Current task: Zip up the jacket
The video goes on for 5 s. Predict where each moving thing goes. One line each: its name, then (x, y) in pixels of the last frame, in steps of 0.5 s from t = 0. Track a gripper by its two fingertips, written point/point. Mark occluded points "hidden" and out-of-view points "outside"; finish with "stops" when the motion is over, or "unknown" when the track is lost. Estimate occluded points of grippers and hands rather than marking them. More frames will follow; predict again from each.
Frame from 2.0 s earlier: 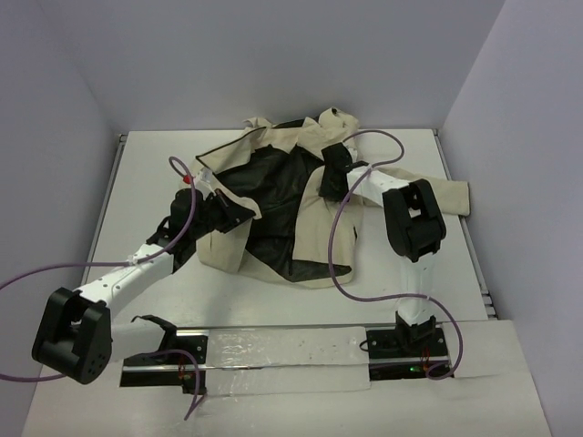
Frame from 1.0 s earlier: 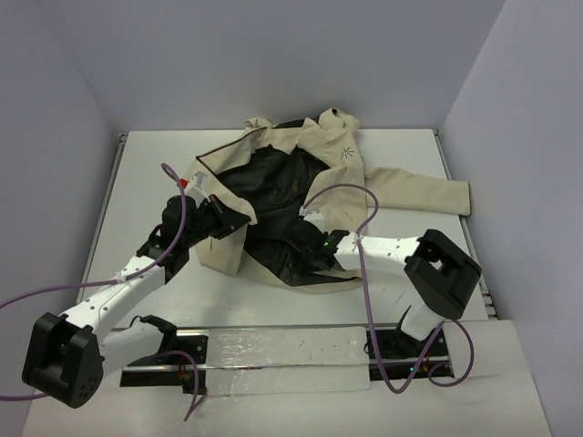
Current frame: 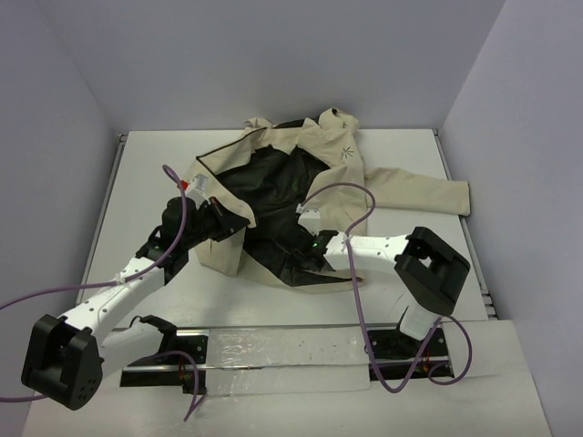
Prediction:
robot's right gripper: (292, 261)/(307, 261) (291, 264)/(305, 263) (286, 262)/(301, 261) (292, 260)/(306, 261) (292, 261)/(306, 261) (294, 259)/(297, 259) (308, 258)/(308, 258) (317, 238)/(317, 238) (323, 251)/(323, 251) (332, 259)/(333, 259) (328, 254)/(331, 255)

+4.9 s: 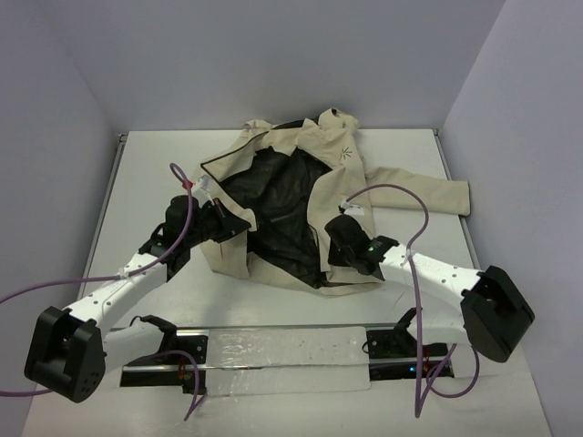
robot's right gripper: (330, 255)/(333, 256) (321, 259)/(332, 260) (307, 264)/(320, 263) (312, 272)/(323, 270) (315, 267)/(315, 267) (316, 232)/(316, 232) (319, 251)/(319, 251) (323, 267)/(324, 267) (321, 265)/(325, 264) (324, 262)/(324, 262) (327, 257)/(327, 257)

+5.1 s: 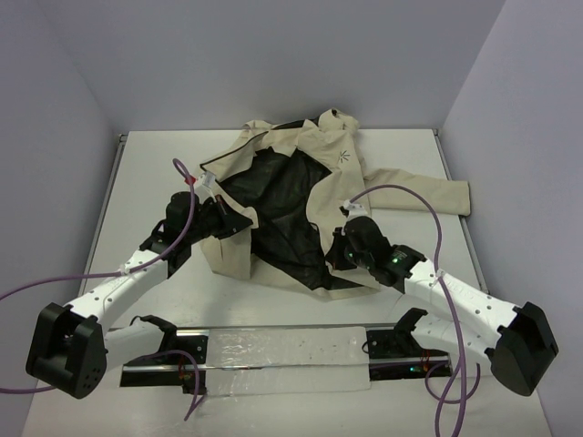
beige jacket with black lining: (303, 203) (298, 205) (296, 205) (296, 207) (296, 209) stops
robot's left gripper: (251, 220)/(251, 220) (252, 219)/(252, 219) (257, 212)/(257, 212) (254, 211)/(254, 211) (261, 217)/(261, 217) (261, 221)/(261, 221) (267, 226)/(267, 226) stops
robot's right gripper: (327, 257)/(327, 257) (304, 234)/(304, 234) (282, 220)/(282, 220) (298, 240)/(298, 240) (300, 233)/(300, 233) (290, 235)/(290, 235) (290, 233)/(290, 233) (287, 230)/(287, 230) stops

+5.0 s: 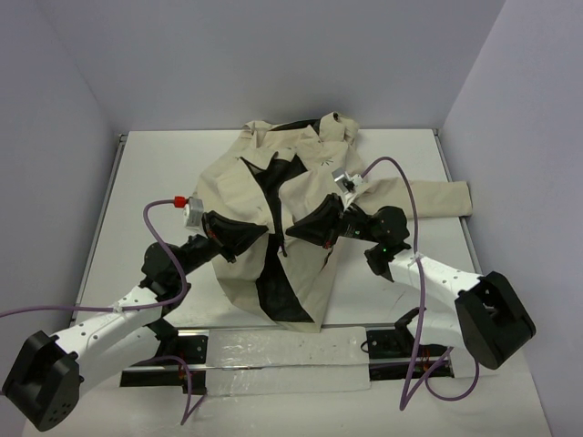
robot's right gripper: (286, 229)/(286, 229) (285, 229)/(285, 229) (284, 229)/(284, 229) (283, 227)/(283, 227) (283, 224)/(283, 224) (283, 224)/(283, 224) (283, 218)/(283, 218) (283, 216)/(283, 216) (285, 218)/(285, 218) (286, 219)/(286, 219) (283, 215)/(283, 215)

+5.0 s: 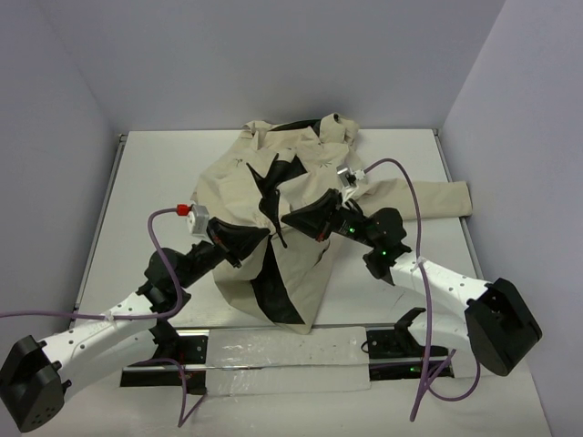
robot's left gripper: (269, 229)/(269, 229) (271, 233)/(271, 233) (275, 245)/(275, 245) (279, 247)/(279, 247) (277, 249)/(277, 249) (278, 254)/(278, 254) (279, 256)/(279, 256) (281, 258)/(281, 258) (284, 255)/(284, 255) (271, 246)/(280, 254) (271, 230)/(282, 232)
robot's right gripper: (283, 215)/(283, 215) (283, 217)/(283, 217) (287, 230)/(287, 230) (288, 230)/(288, 230) (288, 232)/(288, 232) (289, 237)/(289, 237) (289, 237)/(289, 237) (290, 238)/(290, 238) (294, 236)/(294, 236) (300, 225)/(300, 225) (301, 223)/(301, 223)

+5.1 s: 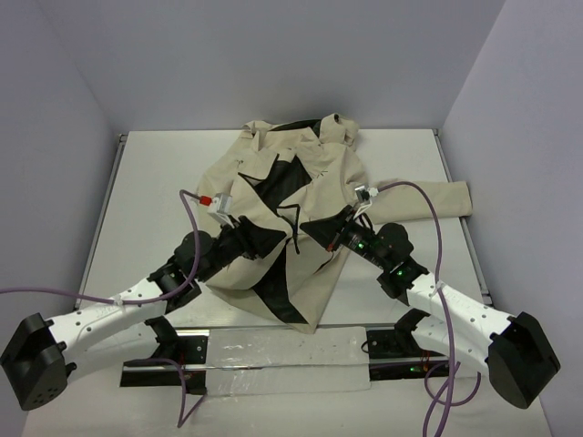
robot's left gripper: (274, 230)/(284, 232) (277, 232)/(287, 232) (280, 234)/(290, 234) (270, 230)/(280, 228) (274, 238)/(284, 232) (281, 235)/(288, 231) (285, 235)/(290, 232) (286, 232)/(289, 231) (285, 230)/(285, 230) (284, 253)/(284, 253) (282, 261)/(282, 261)
robot's right gripper: (301, 223)/(301, 223) (301, 223)/(301, 223) (301, 224)/(301, 224) (300, 224)/(300, 224) (300, 223)/(300, 223) (300, 223)/(300, 223) (299, 223)/(299, 223) (298, 221)/(298, 221) (298, 222)/(298, 222) (300, 230)/(312, 224) (292, 272)/(306, 256)

